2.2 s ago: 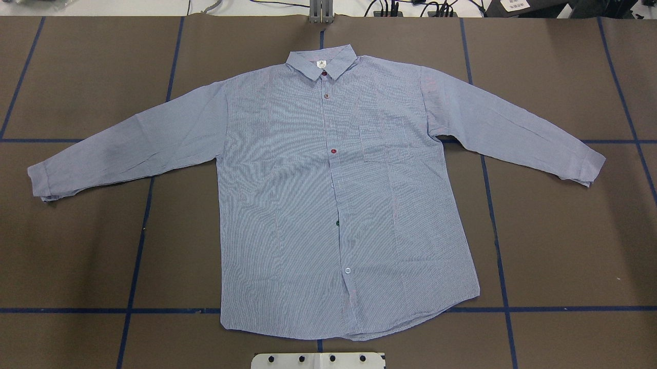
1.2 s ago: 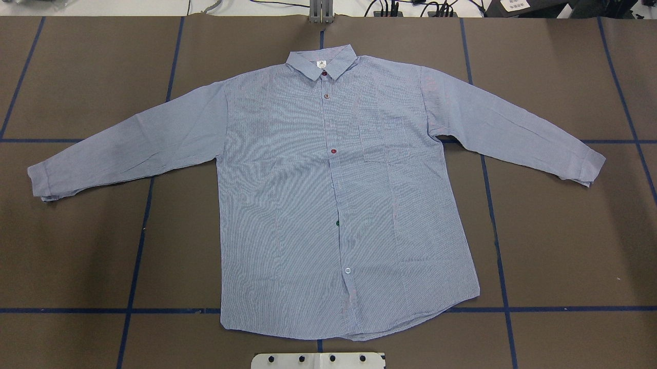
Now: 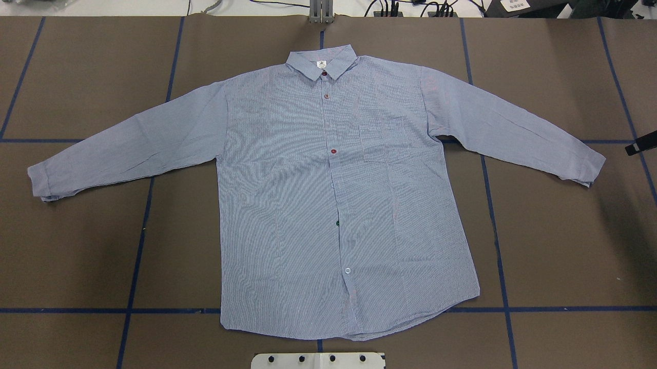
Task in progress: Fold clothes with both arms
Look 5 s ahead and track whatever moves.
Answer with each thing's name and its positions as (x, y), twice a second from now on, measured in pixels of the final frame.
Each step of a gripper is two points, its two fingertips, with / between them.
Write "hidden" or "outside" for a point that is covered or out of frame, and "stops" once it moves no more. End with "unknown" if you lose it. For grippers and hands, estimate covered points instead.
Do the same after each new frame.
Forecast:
robot's right gripper: (630, 151)/outside (595, 153)/(624, 146) (589, 154)/(615, 147) (586, 151)/(607, 146) (584, 151)/(602, 147) (586, 155)/(604, 151) (588, 156)/(604, 153) (592, 155)/(598, 154) (591, 155)/(595, 154) (589, 151)/(589, 151) (578, 133)/(579, 133)

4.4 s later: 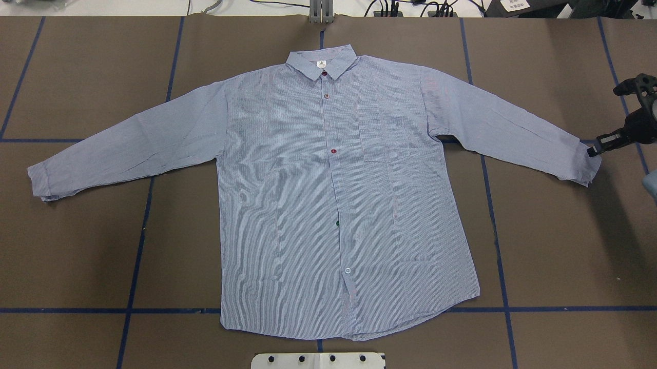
light blue striped shirt: (330, 184) (328, 184) (326, 184) (320, 186) (313, 188) (309, 191) stops
robot's right gripper: (590, 153)/(591, 153) (581, 138)/(582, 138) (549, 103)/(549, 103) (467, 76)/(467, 76) (388, 64)/(389, 64) (322, 64)/(323, 64) (307, 83)/(308, 83) (278, 95)/(278, 95) (256, 98)/(274, 99) (249, 97)/(288, 100) (308, 94)/(348, 98)

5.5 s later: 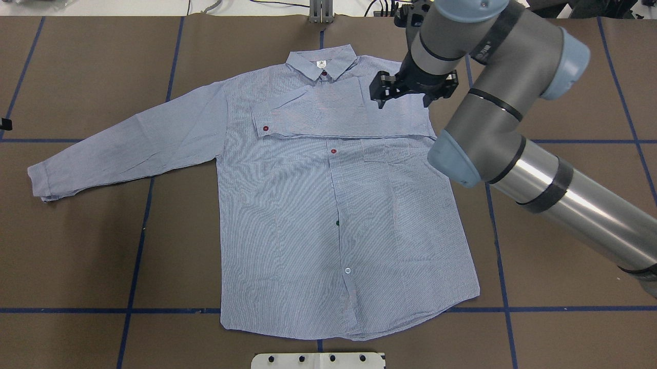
robot's left gripper: outside/(14, 131) outside/(32, 156) (15, 181)/(43, 174) (20, 185)/(43, 179) (17, 186)/(37, 180) (20, 185)/(38, 180) (21, 184)/(38, 179) (30, 185)/(44, 181) (33, 186)/(46, 181) (30, 187)/(42, 183) (32, 187)/(39, 184)
robot's right gripper: (396, 108)/(438, 105) (448, 120)/(492, 111) (451, 123)/(496, 114) (452, 123)/(496, 114) stops

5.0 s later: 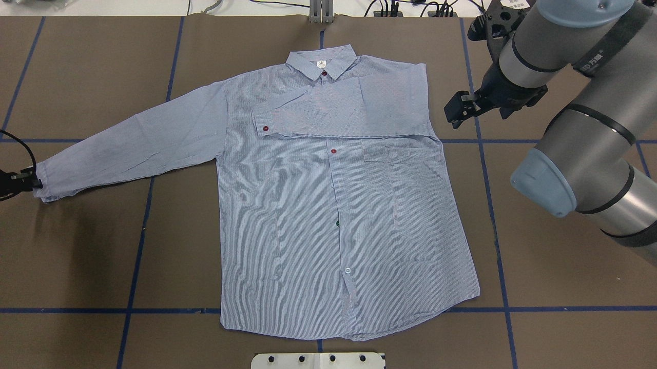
light blue striped shirt: (308, 192) (308, 192) (310, 192) (318, 192) (327, 195) (334, 198) stops
robot's left gripper: (31, 187)/(39, 184) (39, 183)/(39, 182) (62, 170)/(62, 169) (131, 127)/(131, 127) (225, 94)/(225, 94) (301, 73)/(301, 73) (325, 60)/(325, 60) (337, 53)/(337, 53) (349, 49)/(349, 49) (361, 59)/(362, 59) (365, 78)/(366, 78)
robot's right gripper: (456, 125)/(500, 116) (457, 126)/(502, 117) (466, 134)/(511, 126) (476, 141)/(520, 133) (484, 145)/(528, 137) (487, 141)/(532, 134) (488, 141)/(532, 133) (488, 141)/(533, 134) (490, 142)/(535, 135) (494, 145)/(538, 138) (495, 144)/(540, 137)

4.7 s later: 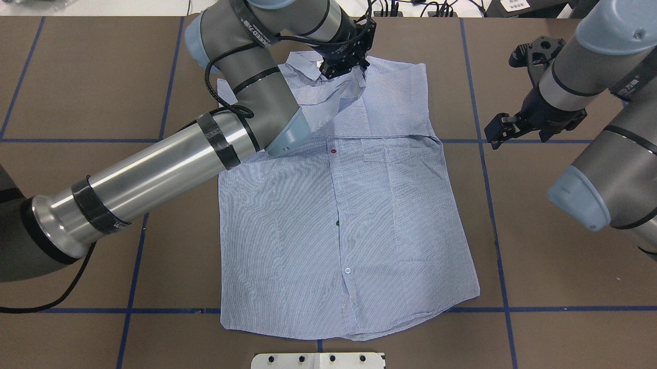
robot's left gripper: (364, 64)/(364, 64) (368, 88)/(368, 87) (376, 104)/(382, 98) (363, 122)/(392, 99) (313, 134)/(343, 112) (255, 146)/(291, 127) (244, 152)/(281, 133) stops
robot's right gripper: (495, 145)/(539, 138) (495, 143)/(540, 137) (495, 139)/(540, 132) (491, 139)/(536, 134) (458, 152)/(500, 151) (441, 197)/(482, 197) (445, 241)/(484, 241) (449, 263)/(488, 265) (455, 275)/(494, 277) (457, 280)/(495, 282) (460, 285)/(488, 286)

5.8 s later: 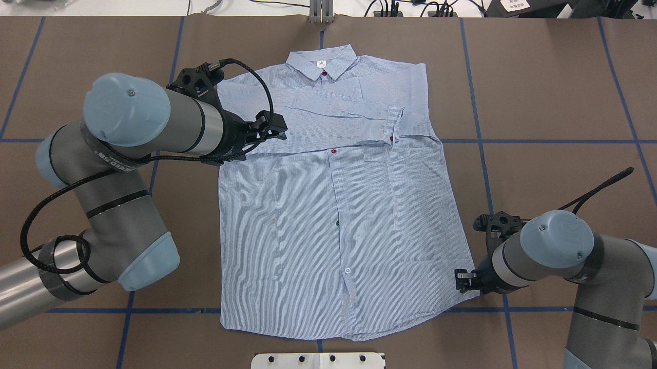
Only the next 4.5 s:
robot's left gripper: (246, 154)/(282, 135) (246, 154)/(283, 135) (246, 153)/(283, 135) (246, 153)/(283, 134) (245, 154)/(282, 135) (232, 189)/(269, 172) (222, 279)/(259, 262) (217, 318)/(255, 301) (216, 320)/(252, 303) (213, 315)/(249, 300)
robot's right gripper: (462, 288)/(483, 289) (463, 289)/(484, 290) (464, 289)/(484, 290) (469, 289)/(477, 290) (467, 288)/(468, 288) (461, 282)/(462, 282) (456, 272)/(457, 272) (455, 265)/(456, 265) stops

